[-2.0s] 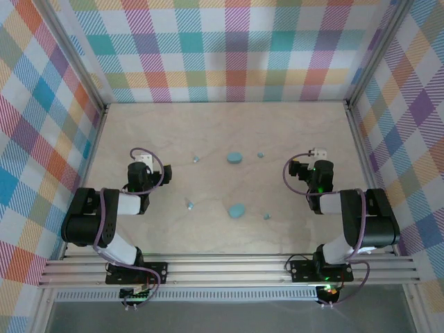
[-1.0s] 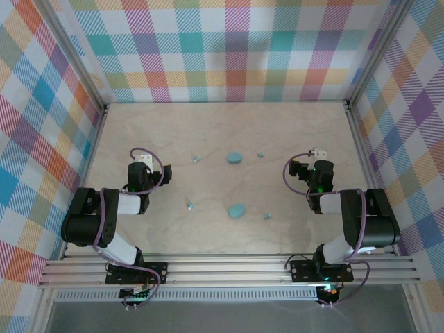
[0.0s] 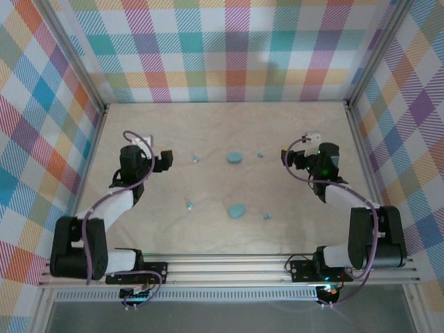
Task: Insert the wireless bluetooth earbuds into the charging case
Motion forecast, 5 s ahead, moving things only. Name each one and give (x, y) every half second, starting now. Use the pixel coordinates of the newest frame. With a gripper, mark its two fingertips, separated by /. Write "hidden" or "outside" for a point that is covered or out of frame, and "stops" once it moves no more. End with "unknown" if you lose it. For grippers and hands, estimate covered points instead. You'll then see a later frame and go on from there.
light blue charging case: (237, 211) (237, 211) (237, 211) (237, 211) (234, 204) (231, 196) (231, 191) (233, 187) (233, 185) stops
robot's left gripper: (146, 151)/(168, 152) (187, 177)/(205, 179) (179, 186)/(199, 186) (179, 188)/(199, 188) (177, 187)/(199, 188) (186, 180)/(204, 193) (210, 183)/(218, 204) (222, 183)/(226, 201) (227, 181)/(231, 199) (230, 181)/(233, 196) (231, 187)/(233, 192)
robot's right gripper: (285, 149)/(308, 145) (239, 186)/(248, 163) (243, 212)/(242, 191) (240, 216)/(236, 198) (240, 216)/(237, 204) (237, 209)/(236, 201) (235, 197)/(235, 187) (236, 195)/(236, 185) stops

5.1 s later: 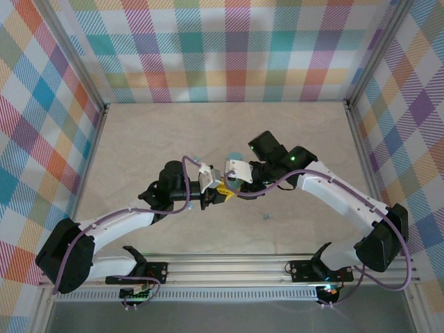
light blue charging case: (234, 183) (266, 198) (283, 204) (289, 205) (288, 205) (274, 200) (250, 192) (229, 185) (226, 190) stops
robot's left gripper: (231, 187)/(233, 192) (232, 190)/(232, 191) (223, 182)/(228, 194) (218, 181)/(225, 194) (215, 186)/(222, 199) (213, 186)/(220, 200) (207, 182)/(214, 198) (215, 181)/(218, 202) (220, 182)/(222, 202) (222, 182)/(224, 199) (223, 184)/(225, 199)
robot's right gripper: (237, 193)/(238, 182) (235, 189)/(237, 174) (250, 169)/(267, 157) (280, 200)/(301, 205) (278, 208)/(300, 208) (275, 206)/(282, 205) (244, 188)/(249, 183) (234, 194)/(236, 186) (233, 198)/(233, 189) stops

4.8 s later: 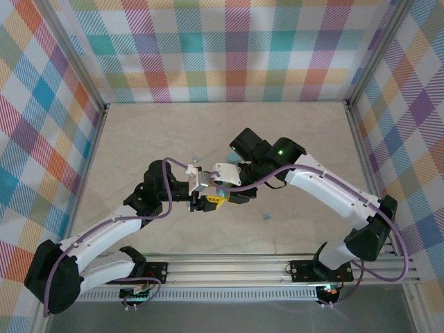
light blue charging case: (224, 190) (224, 190) (224, 190) (224, 190) (222, 188) (218, 177) (215, 165) (214, 163) (212, 162) (212, 164) (212, 166)
robot's left gripper: (223, 184)/(225, 199) (223, 184)/(225, 200) (224, 185)/(225, 199) (225, 188)/(225, 197) (224, 187)/(224, 195) (212, 177)/(215, 184) (211, 164)/(213, 171) (211, 163)/(213, 170) (210, 163)/(212, 169) (211, 167)/(213, 173) (209, 169)/(212, 175)
robot's right gripper: (230, 198)/(230, 189) (230, 198)/(230, 189) (230, 198)/(230, 188) (231, 198)/(231, 189) (229, 197)/(229, 180) (230, 177)/(237, 154) (222, 173)/(230, 153) (222, 169)/(229, 151) (222, 163)/(231, 147) (222, 156)/(232, 142) (227, 157)/(239, 149)

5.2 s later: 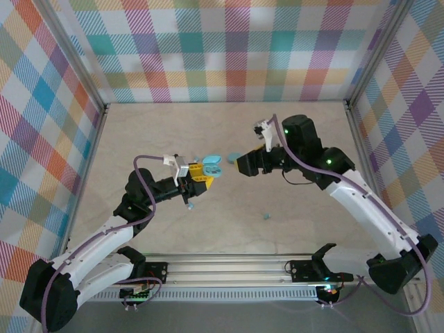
light blue charging case: (212, 166) (212, 169) (211, 173) (210, 173) stops
robot's left gripper: (209, 170)/(212, 177) (209, 173)/(212, 179) (208, 176)/(211, 183) (207, 177)/(210, 183) stops
robot's right gripper: (236, 162)/(249, 155) (259, 186)/(268, 187) (260, 215)/(270, 219) (256, 213)/(266, 218) (261, 214)/(271, 217) (257, 222)/(267, 224) (251, 215)/(262, 217) (248, 203)/(258, 206) (262, 205)/(271, 209) (258, 209)/(267, 212) (251, 213)/(260, 215)

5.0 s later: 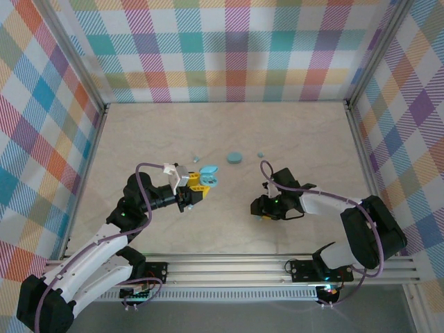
light blue earbud: (261, 218) (257, 220) (257, 222) hidden hidden hidden hidden hidden hidden (219, 178) (217, 178)
robot's right gripper: (251, 213)/(259, 215) (248, 215)/(257, 217) (252, 215)/(260, 215) (251, 223)/(258, 219) (251, 224)/(256, 220) (253, 224)/(258, 220) (252, 225)/(255, 222) (255, 215)/(258, 214) (253, 188)/(255, 187) (231, 171)/(232, 170) (220, 178)/(221, 177)

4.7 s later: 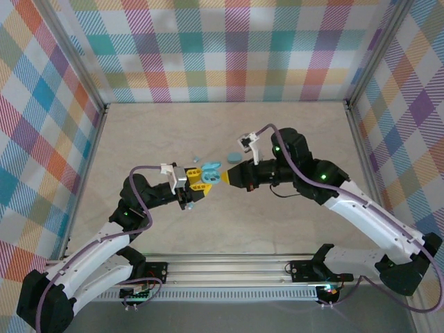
light blue charging case: (211, 173) (212, 174) (212, 174) (213, 175) (213, 175) (214, 176) (210, 176) (204, 176) (198, 176) (192, 179) (186, 183)
light blue earbud: (219, 178) (215, 179) (215, 179) (215, 179) (215, 179) (216, 180) (213, 180) (208, 180) (203, 180) (196, 184) (191, 187)
robot's left gripper: (208, 175)/(211, 183) (209, 176)/(212, 185) (210, 177)/(212, 185) (210, 177)/(212, 185) (211, 178)/(213, 186) (211, 178)/(213, 186) (211, 177)/(213, 185) (209, 174)/(212, 182) (196, 178)/(200, 186) (190, 183)/(194, 190) (184, 186)/(188, 194)
robot's right gripper: (223, 175)/(224, 175) (220, 177)/(221, 177) (218, 178)/(219, 177) (219, 176)/(220, 176) (218, 178)/(220, 177) (217, 178)/(221, 175) (217, 176)/(223, 172) (221, 171)/(228, 166) (245, 160)/(252, 161) (218, 179)/(224, 180) (189, 200)/(194, 200)

